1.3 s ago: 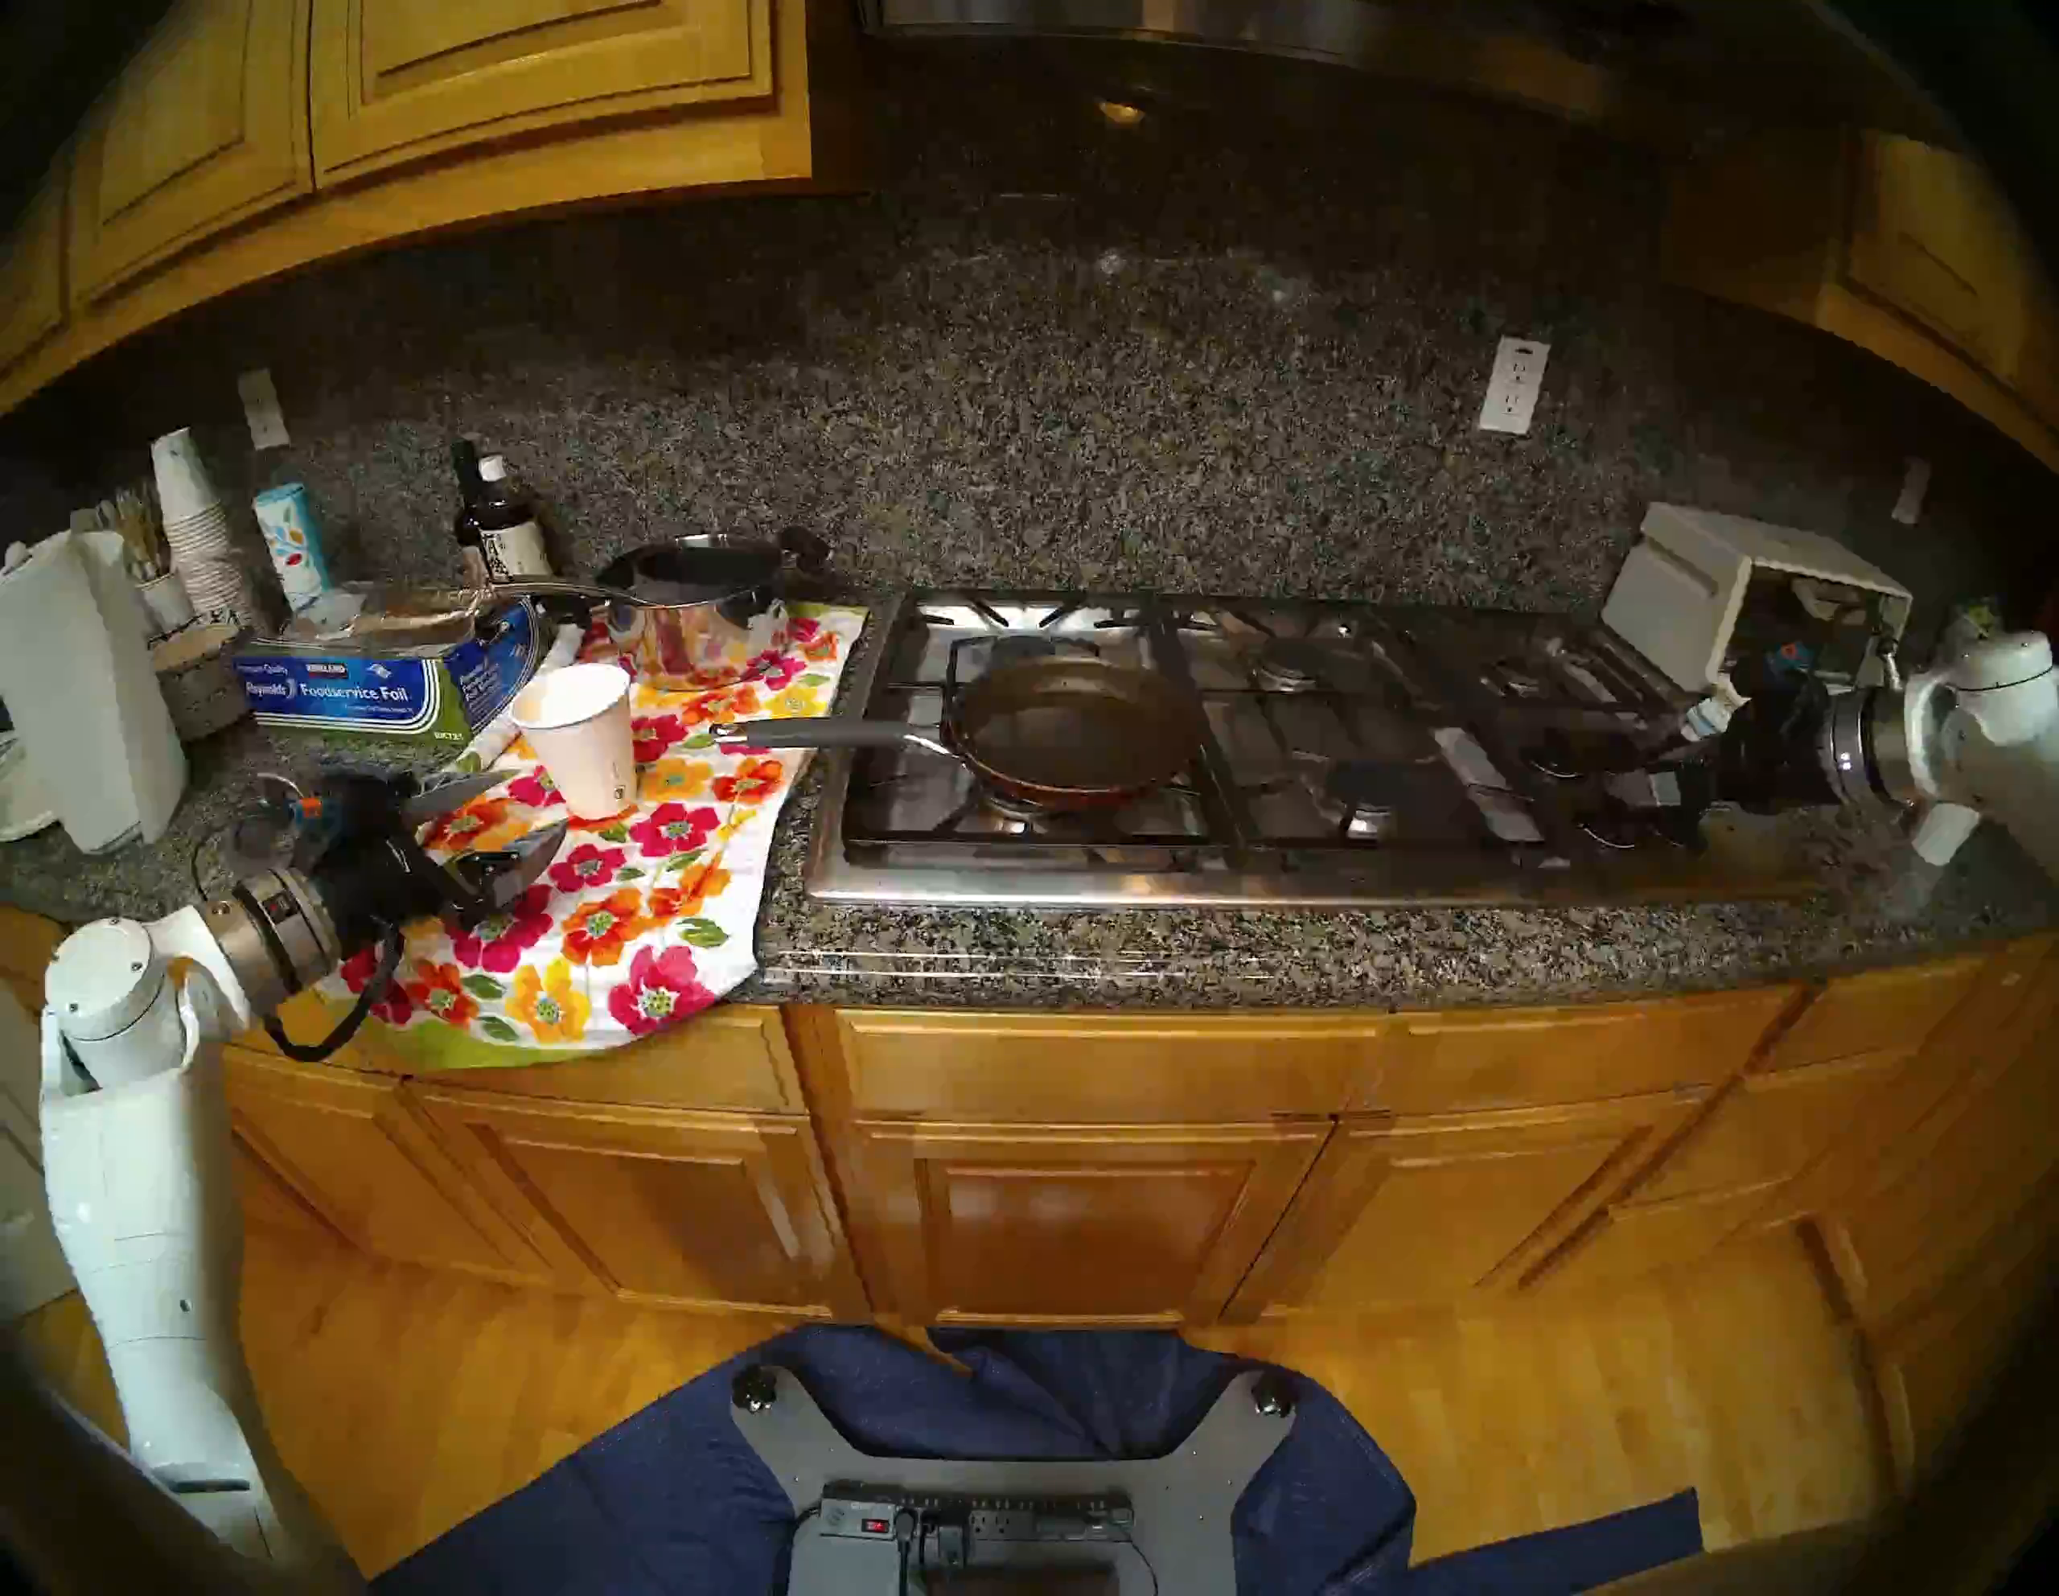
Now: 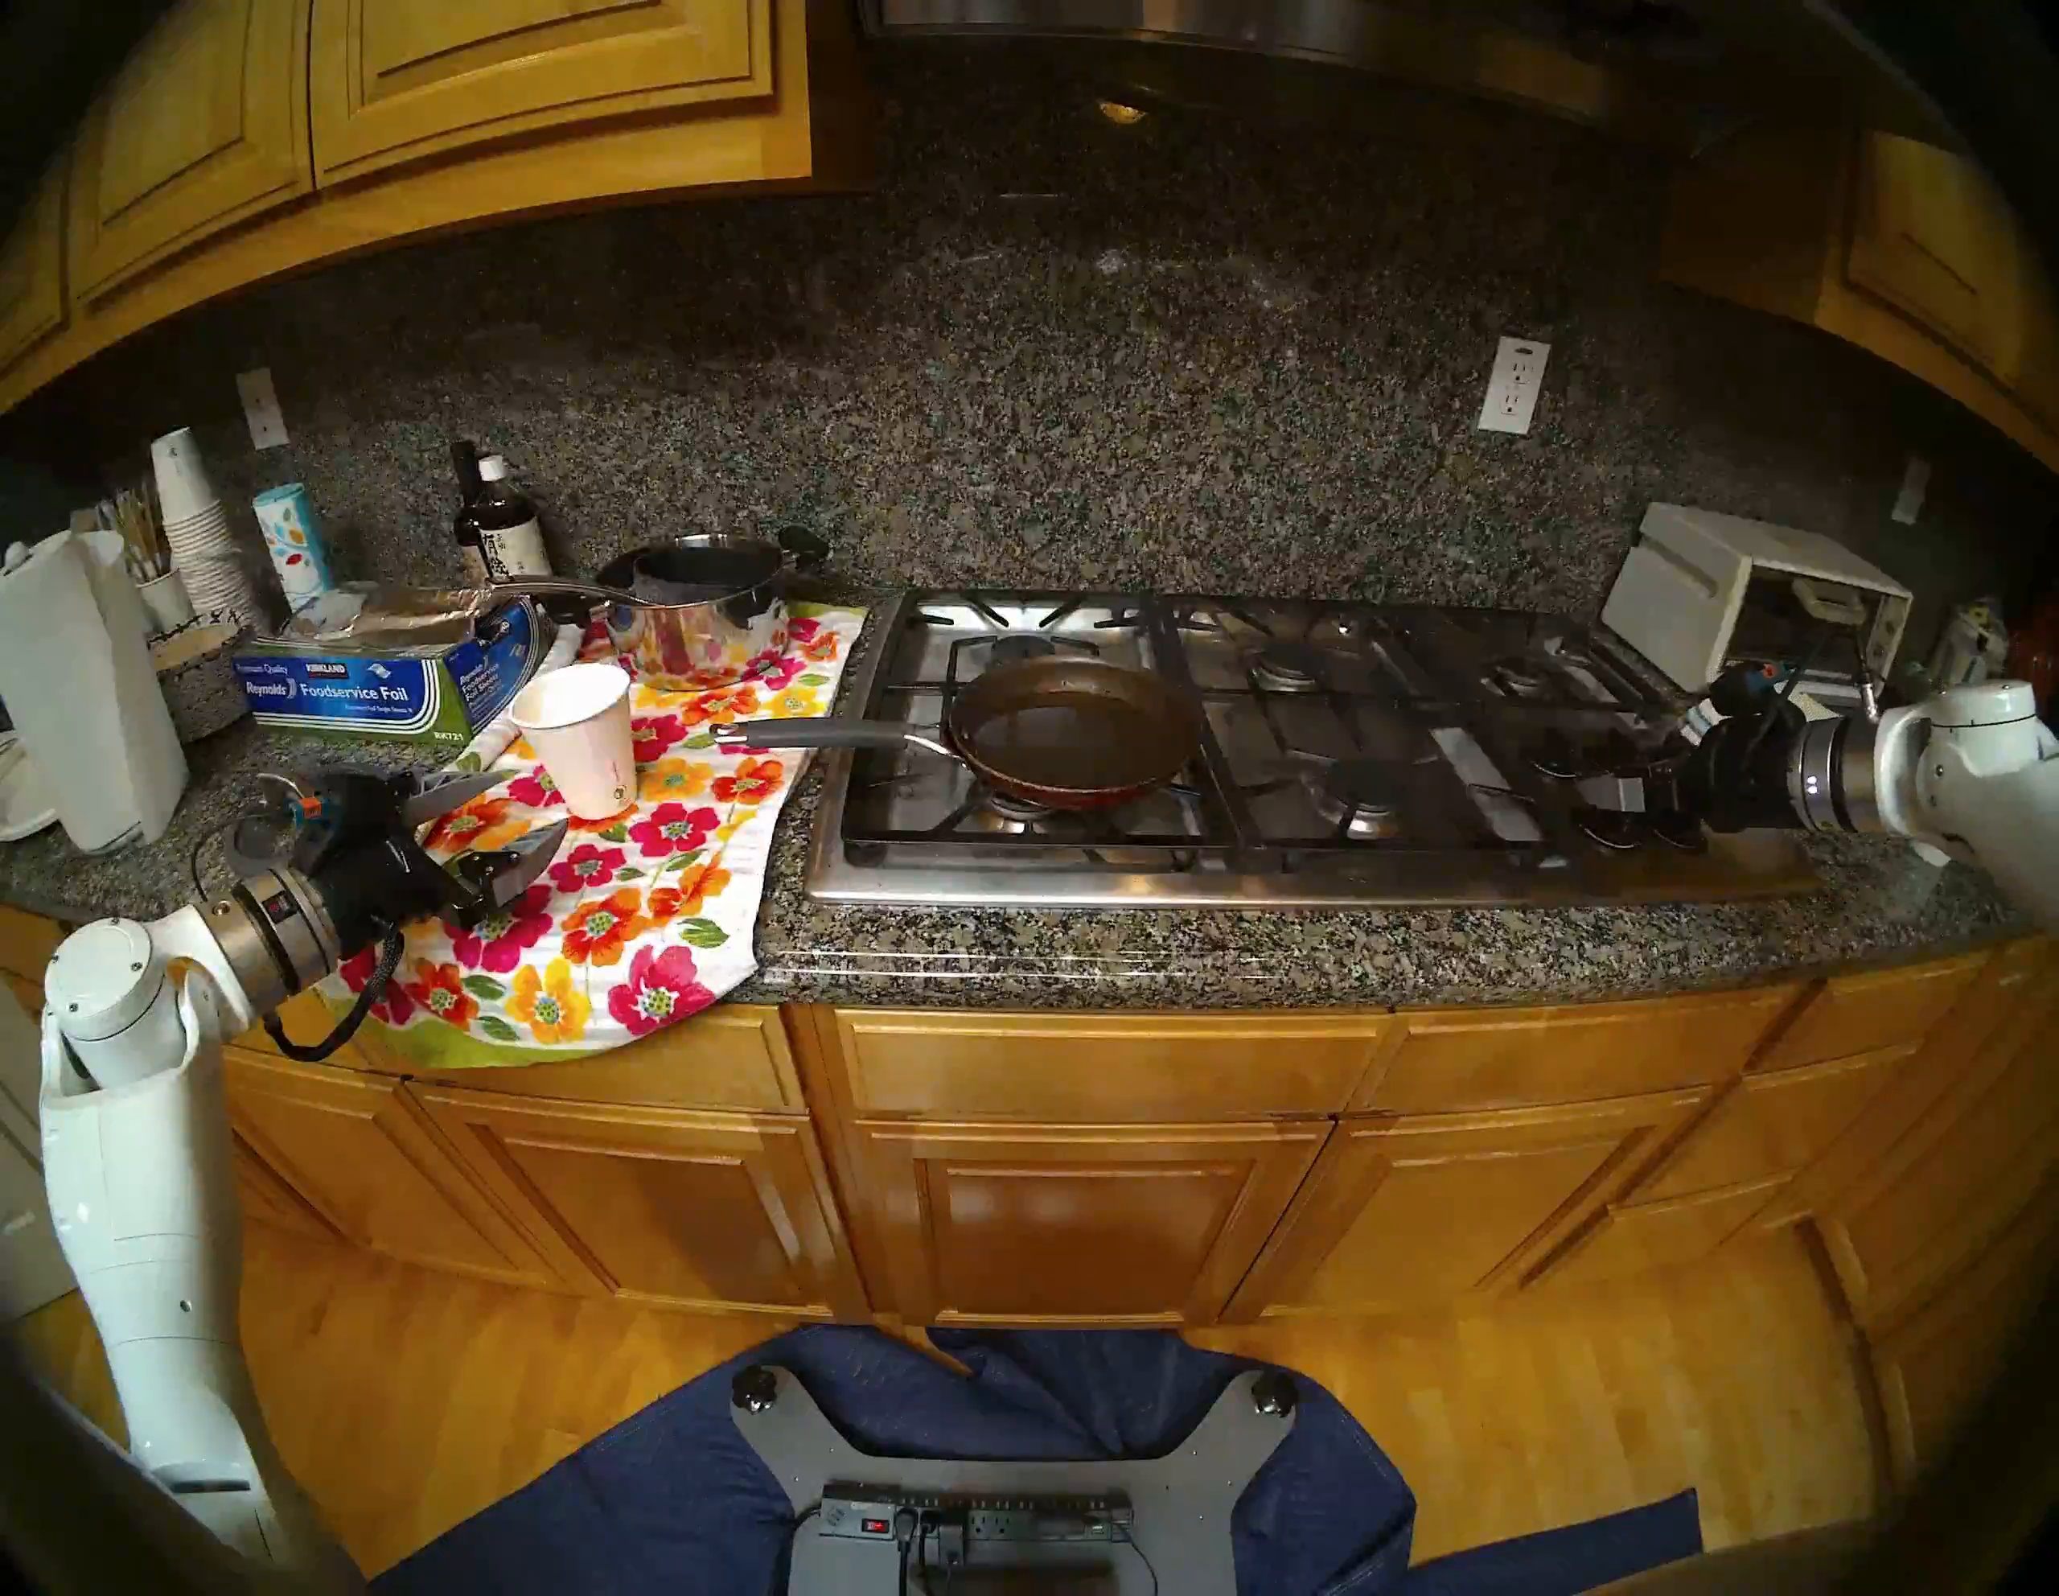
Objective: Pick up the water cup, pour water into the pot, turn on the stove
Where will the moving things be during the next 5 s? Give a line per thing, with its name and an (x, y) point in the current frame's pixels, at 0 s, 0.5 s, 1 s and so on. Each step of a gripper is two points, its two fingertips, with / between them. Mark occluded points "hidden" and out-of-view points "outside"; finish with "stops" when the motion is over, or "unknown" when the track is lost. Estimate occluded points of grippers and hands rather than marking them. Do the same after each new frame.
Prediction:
right gripper: (1580, 792)/(1612, 753) (1588, 816)/(1620, 772) (1589, 822)/(1616, 777) (1589, 820)/(1609, 777) (1588, 814)/(1604, 774) (1590, 816)/(1609, 774) (1598, 817)/(1614, 775) stops

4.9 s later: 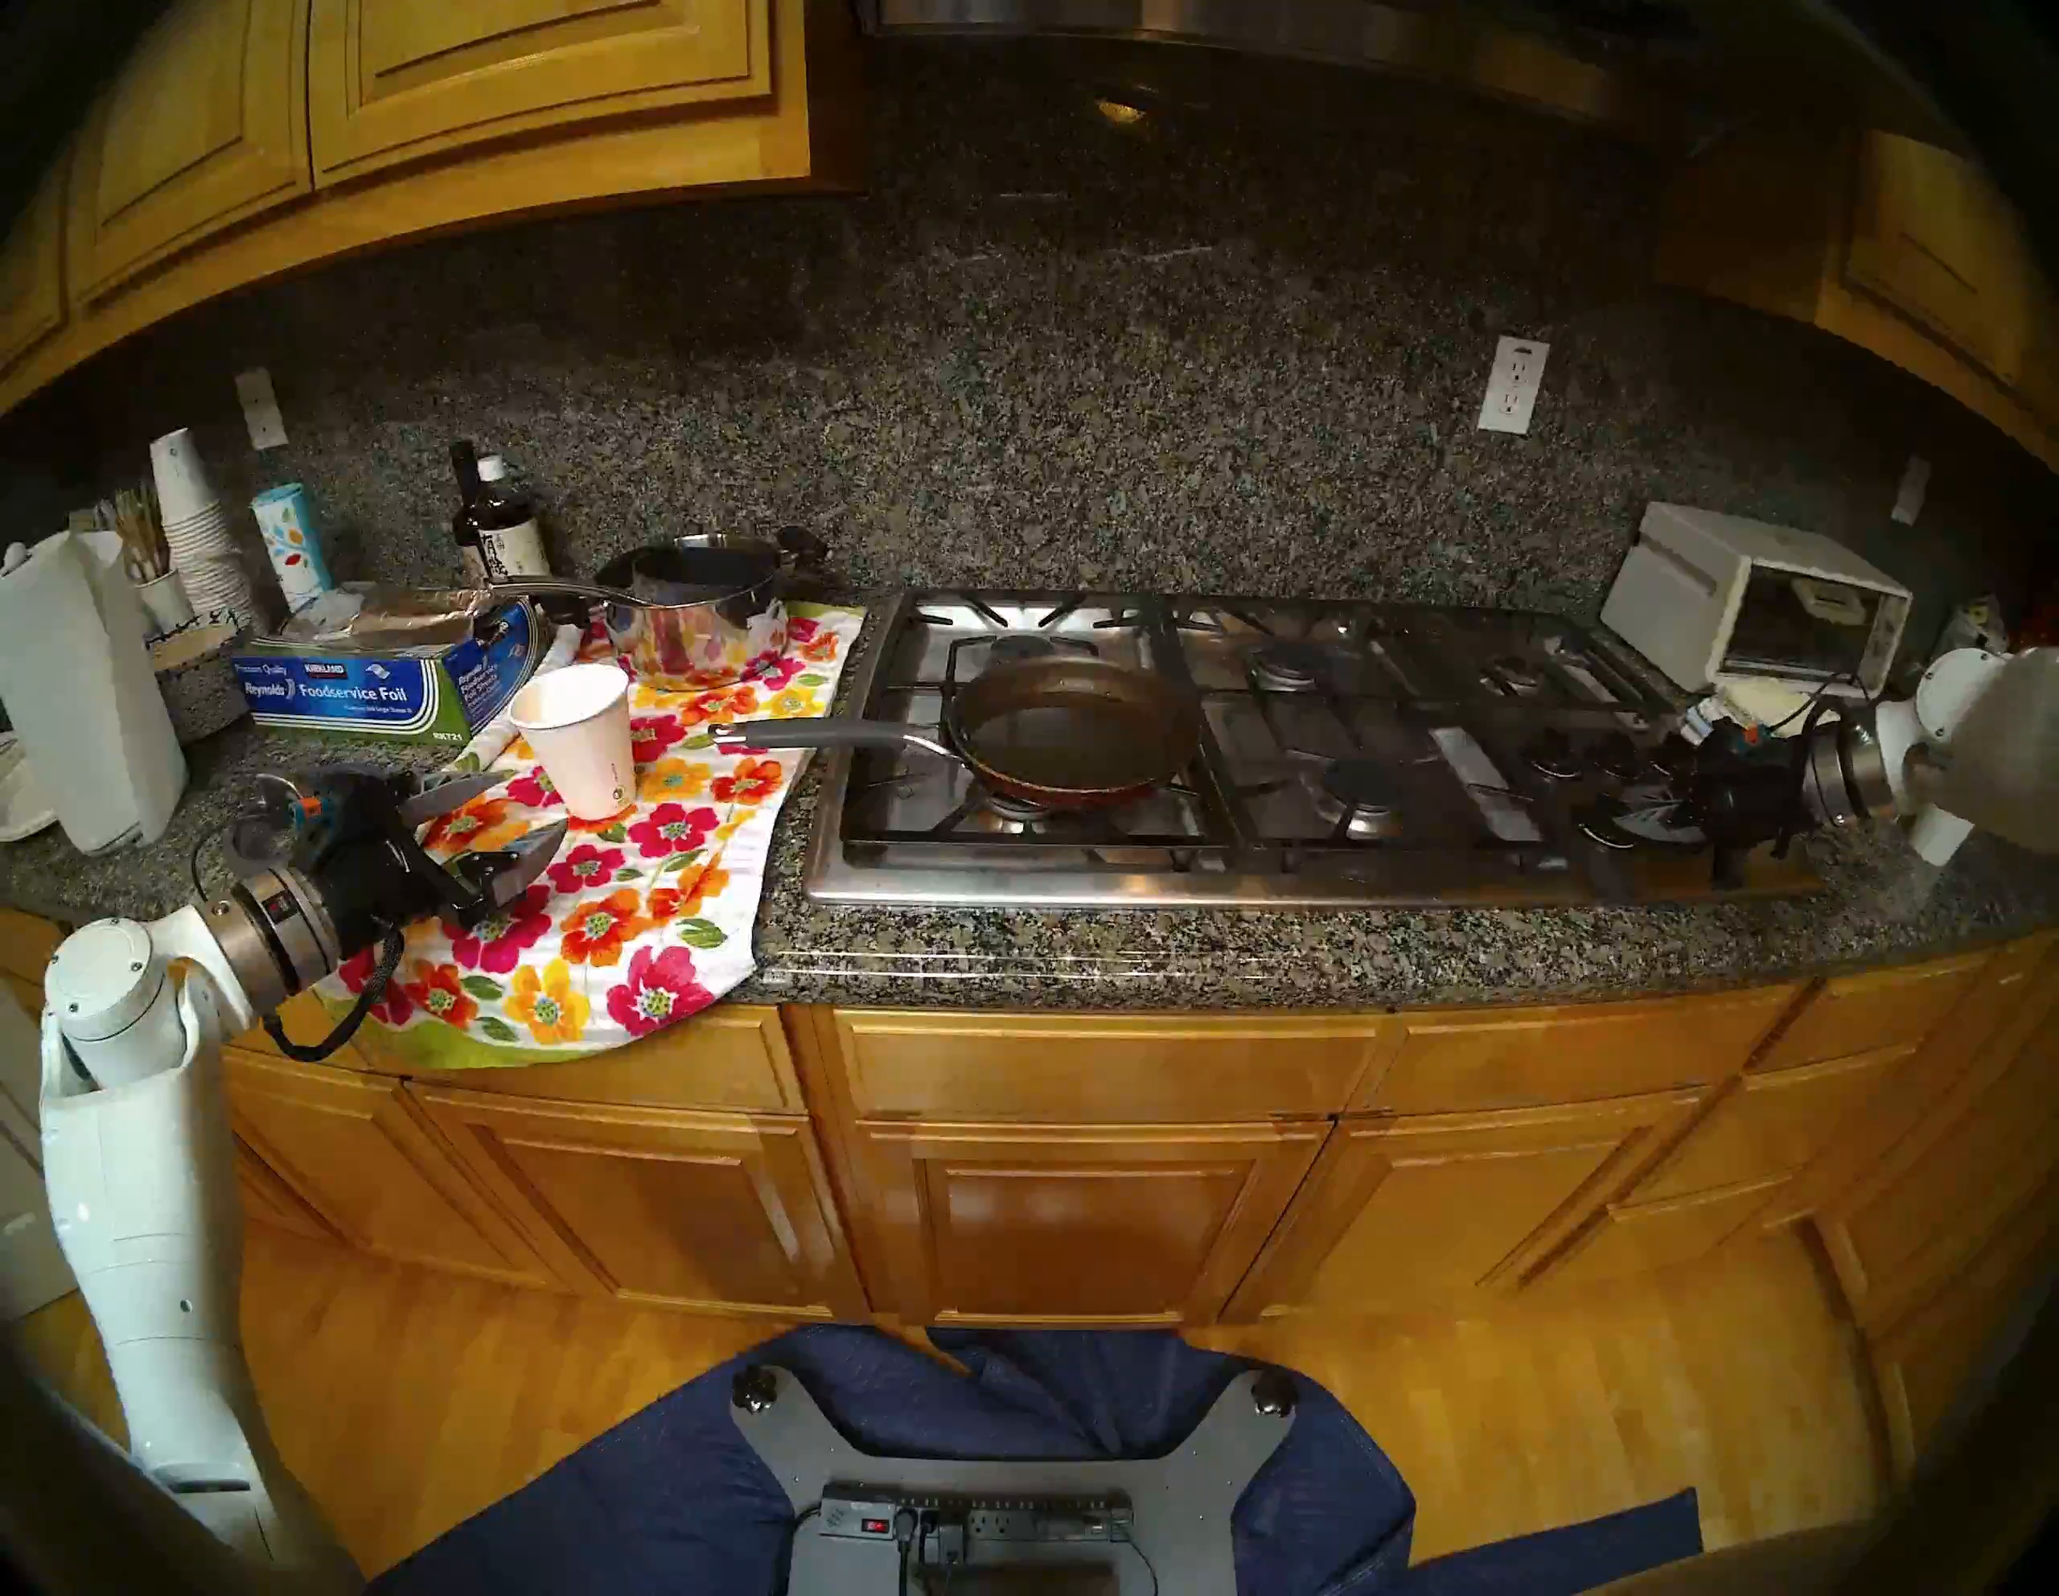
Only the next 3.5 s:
right gripper: (1608, 824)/(1621, 782) (1605, 822)/(1616, 787) (1599, 820)/(1609, 792) (1583, 821)/(1594, 797) (1571, 838)/(1575, 808) (1578, 843)/(1578, 809) (1600, 779)/(1602, 702) (1623, 670)/(1616, 583)

